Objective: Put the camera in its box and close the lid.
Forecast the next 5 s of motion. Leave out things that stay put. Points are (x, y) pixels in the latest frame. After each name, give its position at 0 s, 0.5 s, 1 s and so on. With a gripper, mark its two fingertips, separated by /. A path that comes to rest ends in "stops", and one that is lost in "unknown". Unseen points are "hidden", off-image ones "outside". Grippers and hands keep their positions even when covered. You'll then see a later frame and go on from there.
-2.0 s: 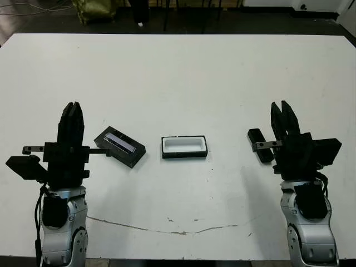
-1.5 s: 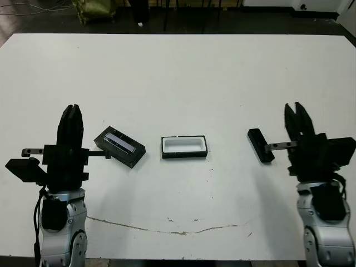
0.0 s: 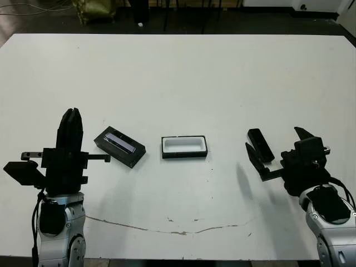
slim black camera: (261, 146) (261, 146) (261, 146) (261, 146) (261, 146) (261, 146) (261, 146) (261, 146) (260, 147) (248, 132) (233, 114)
right gripper: (246, 142)/(294, 127) (244, 146)/(290, 130) (243, 149)/(286, 134) (242, 150)/(279, 138) (242, 151)/(271, 142) (242, 151)/(271, 145) (243, 151)/(271, 147) (245, 151)/(270, 148) (251, 150)/(268, 148) (243, 138)/(256, 132) (231, 122)/(243, 112)

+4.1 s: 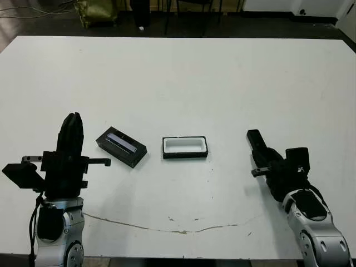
slim black camera: (260, 147) (245, 129) (230, 111) (215, 93) (196, 110) (190, 123) (187, 131) (185, 136) (183, 138) (183, 141) (184, 143)
left gripper: (71, 113)/(77, 112) (72, 113)/(77, 112) (72, 113)/(78, 112) (72, 112)/(78, 112) (73, 114)/(79, 113) (74, 114)/(79, 114) (75, 115)/(81, 115) (76, 116)/(82, 115) stops
right gripper: (253, 150)/(267, 148) (240, 135)/(253, 128) (228, 119)/(240, 108) (216, 103)/(226, 88) (201, 118)/(204, 101) (197, 130)/(198, 113) (194, 136)/(194, 121) (191, 141)/(189, 126) (189, 144)/(187, 128) (189, 146)/(187, 131) (189, 147)/(187, 131)

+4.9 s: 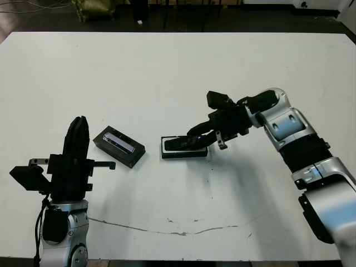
left gripper: (78, 117)/(83, 116) (78, 117)/(84, 116) (78, 117)/(84, 116) (78, 117)/(84, 117) (78, 118)/(84, 118) (75, 117)/(81, 116) (69, 106)/(76, 106) (91, 89)/(96, 91) (136, 88)/(137, 93) (145, 114)/(144, 119) (147, 129)/(146, 133)
right gripper: (190, 148)/(187, 133) (186, 144)/(187, 122) (183, 140)/(187, 110) (179, 136)/(187, 99) (206, 112)/(216, 92) (240, 105)/(251, 99) (278, 121)/(288, 118) (285, 119)/(295, 117) stops

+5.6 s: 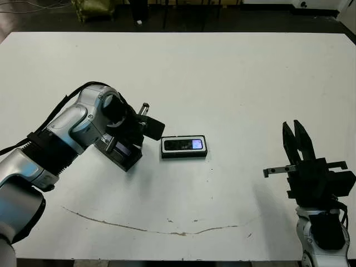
black box lid: (118, 149) (111, 152) (103, 157) (102, 159) (100, 161) (93, 162) (83, 162) (80, 161) stops
left gripper: (142, 144)/(140, 148) (136, 149)/(133, 153) (127, 153)/(124, 157) (128, 158)/(125, 162) (126, 165)/(123, 169) (117, 176)/(114, 179) (103, 180)/(99, 183) (110, 171)/(107, 175) (121, 137)/(121, 141) (96, 111)/(105, 116) (61, 129)/(88, 140)
right gripper: (285, 122)/(295, 120) (284, 124)/(294, 122) (283, 124)/(294, 122) (282, 124)/(293, 122) (281, 125)/(292, 122) (282, 124)/(292, 122) (282, 124)/(293, 123) (280, 126)/(290, 124) (277, 128)/(287, 126) (275, 129)/(285, 128) (275, 131)/(285, 129)

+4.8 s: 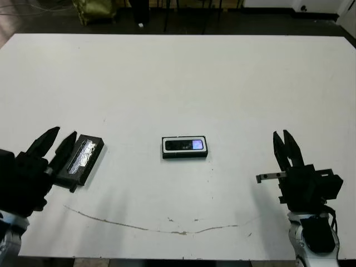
black box lid: (80, 160) (80, 160) (80, 160) (80, 160) (80, 160) (80, 160) (80, 160) (80, 160) (80, 160) (87, 153) (110, 123)
left gripper: (60, 127)/(76, 131) (62, 133)/(105, 152) (51, 140)/(99, 155) (52, 145)/(98, 158) (53, 151)/(97, 162) (55, 156)/(97, 166) (62, 161)/(101, 173) (63, 164)/(101, 173) (60, 164)/(95, 170) (67, 159)/(96, 164) (89, 124)/(115, 139)

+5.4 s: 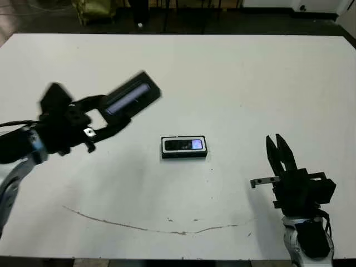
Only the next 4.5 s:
black box lid: (130, 99) (145, 113) (156, 123) (160, 127) (164, 132) (167, 136) (168, 140) (174, 143) (180, 143) (185, 144)
left gripper: (107, 96)/(131, 118) (125, 106)/(143, 130) (138, 115)/(152, 139) (143, 120)/(156, 144) (148, 124)/(159, 147) (151, 126)/(161, 150) (152, 130)/(161, 155) (158, 133)/(166, 159) (165, 134)/(173, 159) (171, 134)/(178, 159)

